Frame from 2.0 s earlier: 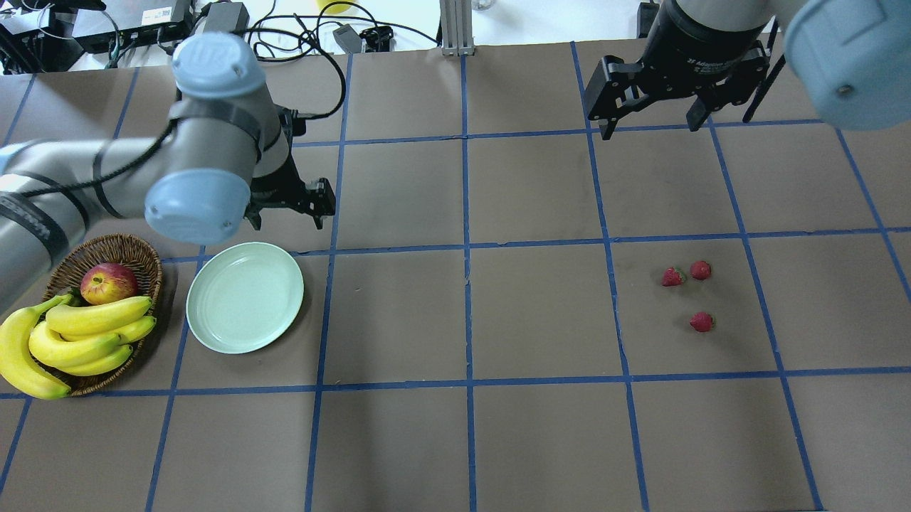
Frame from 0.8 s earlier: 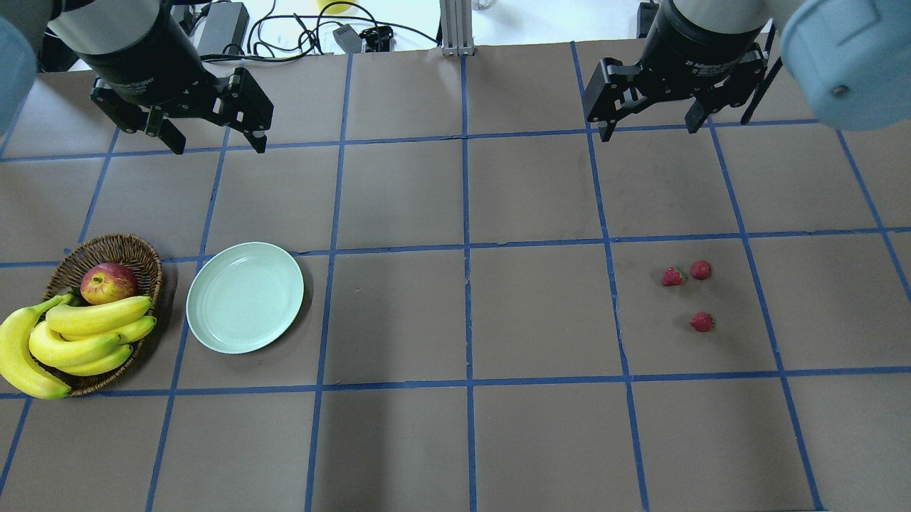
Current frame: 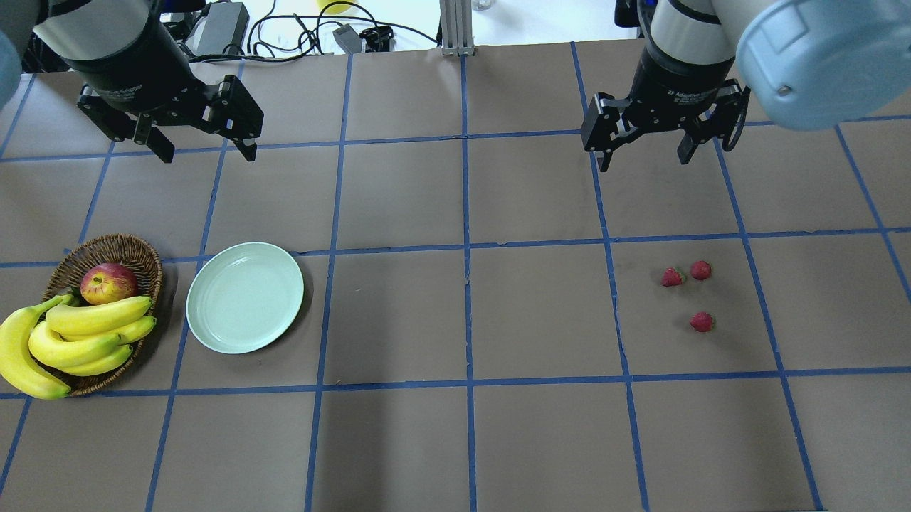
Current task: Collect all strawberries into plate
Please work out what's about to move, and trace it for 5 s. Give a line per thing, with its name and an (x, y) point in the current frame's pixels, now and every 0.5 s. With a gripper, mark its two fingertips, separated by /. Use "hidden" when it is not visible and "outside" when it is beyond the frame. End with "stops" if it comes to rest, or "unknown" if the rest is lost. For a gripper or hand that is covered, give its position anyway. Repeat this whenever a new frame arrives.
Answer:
red strawberry: (702, 323) (702, 323) (702, 323) (702, 323) (702, 323) (700, 321) (679, 305) (574, 279) (487, 266) (446, 269) hidden
robot's right gripper: (603, 166)/(677, 160) (593, 211)/(659, 210) (638, 254)/(695, 254) (673, 307)/(723, 296) (676, 330)/(722, 316) (688, 331)/(709, 324) (666, 312)/(688, 307) (568, 284)/(591, 283) (466, 269)/(489, 270) (434, 270)/(458, 273) (422, 269)/(471, 274)

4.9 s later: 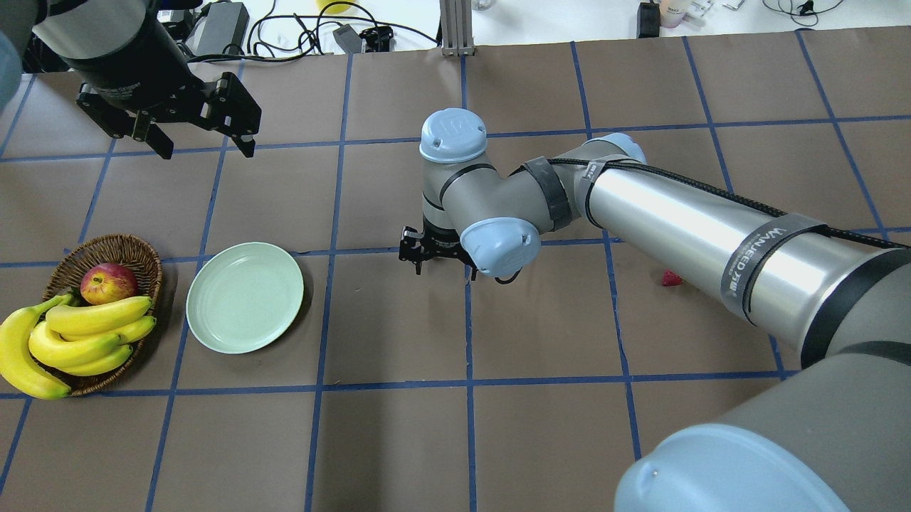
red strawberry: hidden hidden (427, 240) (427, 240) (427, 240) (427, 240) (427, 240) (425, 239) (405, 230) (331, 245) (257, 261)
red strawberry: hidden (700, 270) (700, 270) (700, 270) hidden hidden hidden hidden hidden hidden (495, 286)
robot's left gripper: (175, 154)/(249, 151) (175, 154)/(250, 151) (196, 146)/(266, 140) (289, 176)/(344, 169) (360, 203)/(407, 202) (398, 223)/(442, 221) (411, 236)/(451, 235) (423, 240)/(439, 240) (393, 221)/(410, 220) (277, 228)/(294, 229) (229, 265)/(246, 265)
robot's right gripper: (423, 270)/(469, 276) (440, 254)/(492, 257) (543, 241)/(596, 238) (651, 259)/(699, 247) (692, 270)/(728, 246) (688, 284)/(712, 248) (686, 285)/(703, 256) (690, 278)/(701, 261) (698, 272)/(713, 257) (627, 278)/(647, 269) (513, 284)/(536, 283)

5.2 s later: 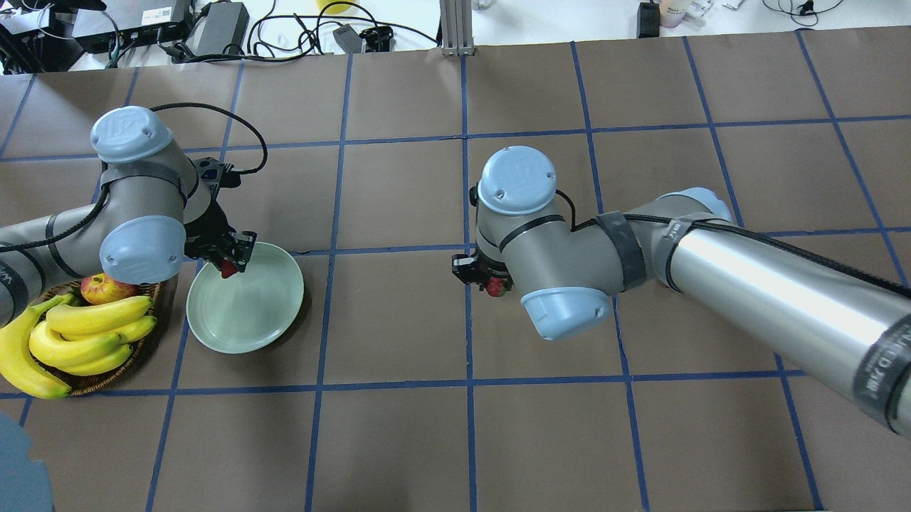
red strawberry: (495, 286) (465, 288) (435, 291) (424, 289) (424, 289) (424, 289) (424, 289) (422, 289) (416, 282) (359, 264) (270, 249)
red strawberry: hidden hidden hidden (673, 277) (673, 277) (673, 277) hidden hidden hidden hidden (564, 269)
robot's left gripper: (225, 268)/(243, 269) (208, 267)/(246, 268) (198, 245)/(250, 246) (234, 225)/(286, 224) (318, 242)/(367, 222) (377, 278)/(418, 248) (397, 296)/(433, 267) (411, 292)/(428, 279) (413, 286)/(426, 277) (374, 261)/(389, 254) (262, 247)/(278, 243)
robot's right gripper: (472, 284)/(495, 285) (425, 283)/(447, 288) (415, 287)/(453, 294) (448, 255)/(500, 260) (557, 256)/(609, 247) (627, 278)/(671, 256) (648, 294)/(681, 263) (654, 297)/(677, 270) (663, 295)/(675, 280) (646, 291)/(660, 278) (546, 272)/(565, 267)

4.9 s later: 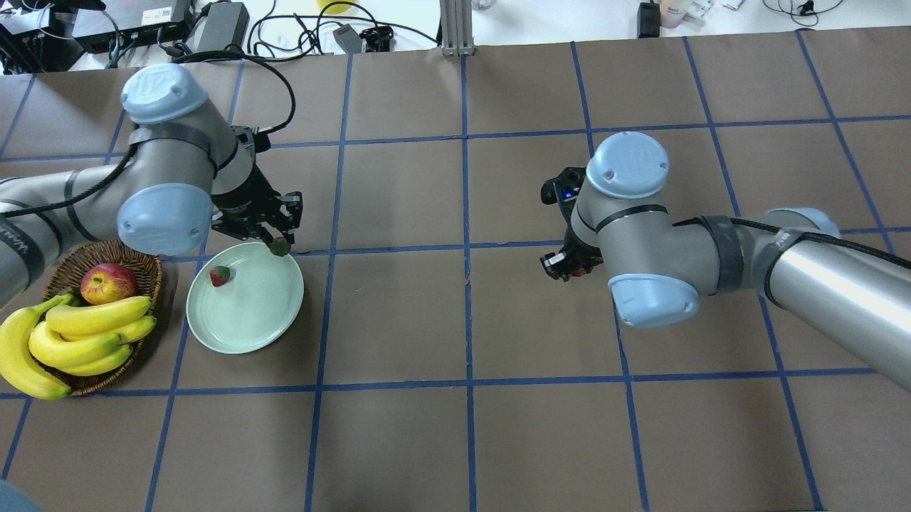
red strawberry: (279, 245) (222, 270) (212, 318) (208, 312) stops
red strawberry: (578, 269) (493, 273) (435, 267) (427, 267) (424, 267) (424, 267) (424, 267) (424, 267) (424, 267) (418, 265) (405, 257)
robot's left gripper: (279, 245)/(296, 240) (216, 267)/(233, 266) (196, 273)/(225, 272) (225, 246)/(265, 245) (253, 235)/(293, 234) (333, 237)/(372, 229) (390, 253)/(425, 244) (405, 265)/(439, 257) (407, 272)/(438, 264) (411, 270)/(435, 264) (410, 262)/(428, 258)
robot's right gripper: (566, 275)/(585, 269) (475, 276)/(495, 275) (424, 270)/(444, 271) (414, 272)/(445, 273) (456, 246)/(508, 242) (580, 224)/(634, 216) (625, 209)/(685, 200) (654, 152)/(728, 146) (661, 118)/(743, 113) (604, 121)/(686, 117) (593, 112)/(673, 102)

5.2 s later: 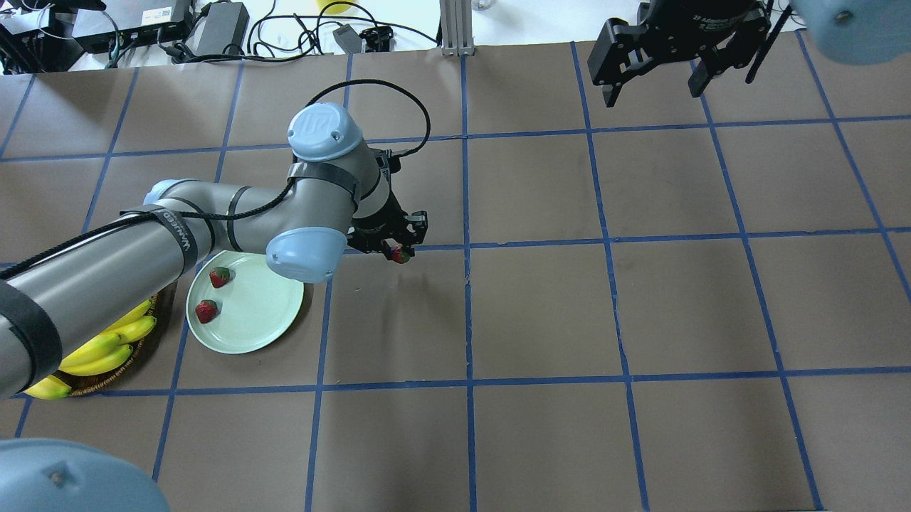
red strawberry: (400, 253) (301, 246) (243, 271) (243, 283) (242, 293) stops
robot's left gripper: (395, 256)/(414, 253) (287, 243)/(307, 242) (242, 271)/(261, 271) (234, 267)/(265, 269) (218, 207)/(270, 210) (222, 126)/(282, 127) (193, 122)/(269, 123) (161, 148)/(239, 142) (156, 149)/(234, 141) (157, 148)/(236, 140) (163, 145)/(240, 138)
robot's right gripper: (608, 101)/(687, 92) (619, 95)/(697, 88) (621, 104)/(698, 98) (622, 106)/(700, 100) (624, 107)/(702, 100) (619, 121)/(696, 115) stops

